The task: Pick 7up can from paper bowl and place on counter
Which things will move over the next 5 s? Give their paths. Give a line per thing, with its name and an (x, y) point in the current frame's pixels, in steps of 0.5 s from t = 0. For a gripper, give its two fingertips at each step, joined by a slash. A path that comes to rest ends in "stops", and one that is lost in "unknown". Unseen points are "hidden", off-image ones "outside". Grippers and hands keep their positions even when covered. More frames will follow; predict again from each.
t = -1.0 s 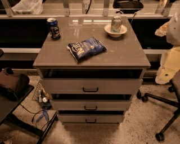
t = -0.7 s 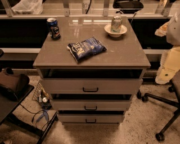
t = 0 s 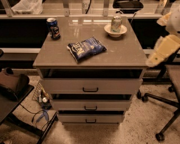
robot gripper: (149, 64)/(158, 22) (137, 44)/(154, 12) (127, 33)/(149, 7) (121, 29)/(146, 6) (119, 29)/(145, 8) (115, 27)/(139, 10) (112, 26)/(135, 13) (110, 25)/(131, 16) (107, 22)/(124, 18) (109, 20)/(118, 18) (109, 20)/(118, 18)

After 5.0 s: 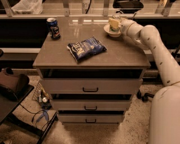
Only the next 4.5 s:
7up can: (115, 24) (113, 18) (112, 13) (122, 8) (134, 12) (137, 24) (133, 38) (130, 46) stops
robot gripper: (109, 20)/(118, 18) (107, 14)/(116, 11) (105, 8)/(115, 5) (115, 3)/(125, 0) (126, 6)/(136, 4) (130, 18)/(141, 15) (126, 32)/(137, 29) (124, 39)/(134, 37) (123, 39)/(134, 37) (122, 41)/(136, 38)

